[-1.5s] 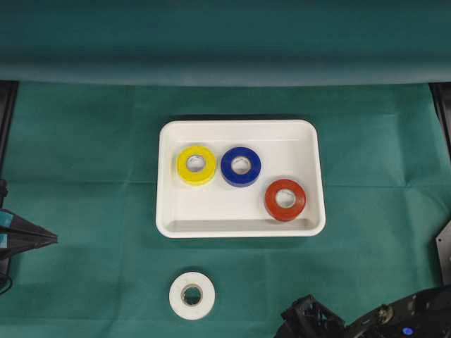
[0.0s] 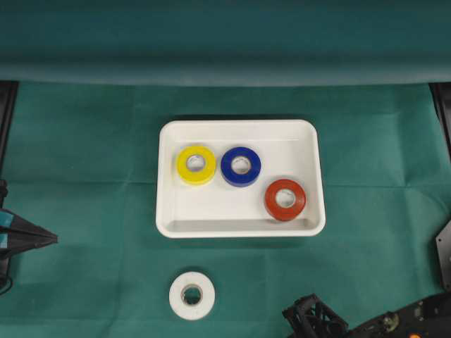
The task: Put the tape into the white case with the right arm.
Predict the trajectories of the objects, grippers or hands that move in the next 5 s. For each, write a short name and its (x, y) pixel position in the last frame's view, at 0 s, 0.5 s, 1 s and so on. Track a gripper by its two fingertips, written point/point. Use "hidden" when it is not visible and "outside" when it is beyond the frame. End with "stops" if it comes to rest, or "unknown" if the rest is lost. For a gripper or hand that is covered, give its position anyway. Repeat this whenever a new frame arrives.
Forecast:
black tape roll: hidden hidden (282, 266) (282, 228) (283, 163) hidden hidden (295, 144) stops
right gripper: outside outside (280, 252)/(280, 264) (281, 213)/(282, 225) (283, 146)/(283, 159) (286, 135)/(280, 164) (294, 133)/(287, 169) (325, 145)/(319, 181) (361, 159)/(353, 195) (360, 198)/(360, 237) (355, 237)/(364, 275)

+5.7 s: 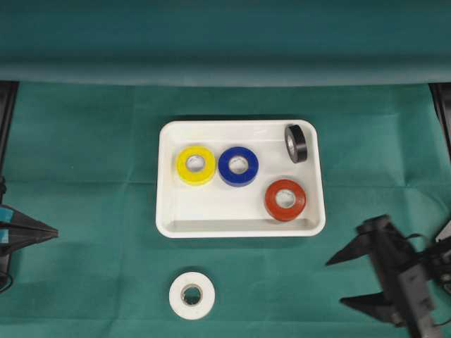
right gripper: (326, 264)/(340, 301) outside outside outside outside outside outside outside outside outside (182, 241)/(182, 254)

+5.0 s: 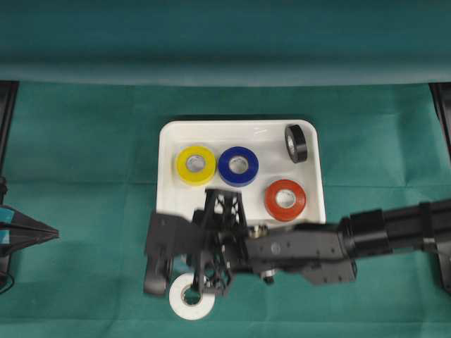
teal tape roll: (184, 256) (191, 199) stops
right gripper: (182, 241)/(182, 254) (190, 182)/(189, 194) (191, 179)/(190, 195) (194, 170)/(191, 200) (237, 169)/(233, 207) (306, 179)/(300, 217) (348, 190)/(341, 226) (361, 206)/(358, 243) (357, 240)/(363, 280) (342, 252)/(350, 292) (282, 268)/(290, 308)

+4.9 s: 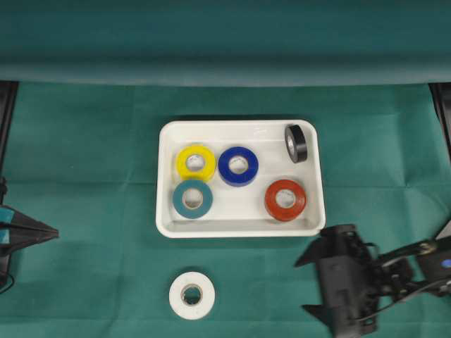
white tape roll: (192, 296) (192, 296) (192, 296) (191, 296) (190, 296) (190, 296) (189, 287) (189, 278) (190, 273) (192, 225) (213, 202)
right gripper: (295, 265)/(302, 306) (230, 276)/(237, 317) (185, 292)/(194, 331) (185, 294)/(191, 328) (184, 296)/(188, 325) (183, 298)/(185, 322) (184, 290)/(185, 310) (185, 284)/(185, 299) (185, 278)/(185, 294) (189, 230)/(189, 245) (209, 207)/(208, 221)

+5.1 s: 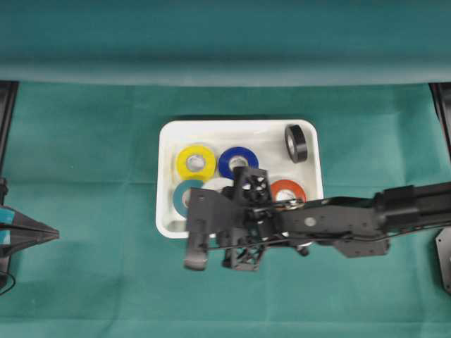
white tape roll: (221, 199) (240, 194) hidden (237, 205) stops
right gripper: (217, 204)/(216, 218) (236, 199)/(234, 213) (235, 203)/(233, 225) (241, 191)/(237, 230) (295, 189)/(290, 228) (344, 192)/(340, 231) (369, 196)/(366, 235) (367, 211)/(368, 252) (367, 232)/(374, 274) (374, 233)/(381, 275) (382, 225)/(388, 267)

